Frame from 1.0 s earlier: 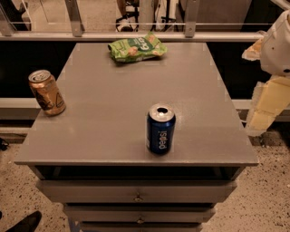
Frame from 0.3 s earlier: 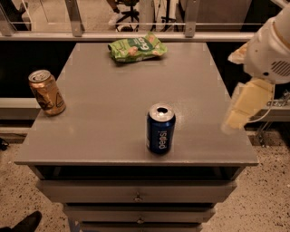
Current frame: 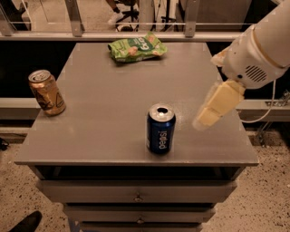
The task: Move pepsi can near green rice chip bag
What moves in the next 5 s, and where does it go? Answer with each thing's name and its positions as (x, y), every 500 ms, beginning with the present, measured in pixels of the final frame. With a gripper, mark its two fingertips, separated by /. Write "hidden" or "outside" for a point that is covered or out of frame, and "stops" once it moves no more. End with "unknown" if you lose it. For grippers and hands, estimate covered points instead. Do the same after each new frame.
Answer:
blue pepsi can: (161, 129) (161, 129) (161, 129) (161, 129) (162, 127) (186, 106) (212, 77) (204, 71) (185, 52) (176, 41) (175, 39)
robot gripper: (197, 126)/(213, 60) (169, 132)/(194, 73) (149, 140)/(179, 84) (141, 139)/(165, 96) (145, 130)/(161, 105) (172, 108)/(187, 85) (198, 77)/(214, 54) (190, 71)/(206, 49) (174, 52)/(188, 33) (166, 39)/(178, 25) (165, 39)/(176, 24)

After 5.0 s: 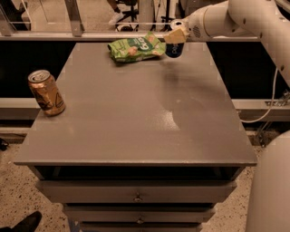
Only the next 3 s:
blue pepsi can: (175, 39) (172, 40) (173, 42) (171, 45) (168, 48) stops
robot gripper: (165, 39)/(176, 24) (162, 39)/(173, 26) (162, 41)/(174, 29) (159, 44)/(171, 31) (156, 47)/(167, 33) (162, 50)/(171, 33) (167, 53)/(175, 33)

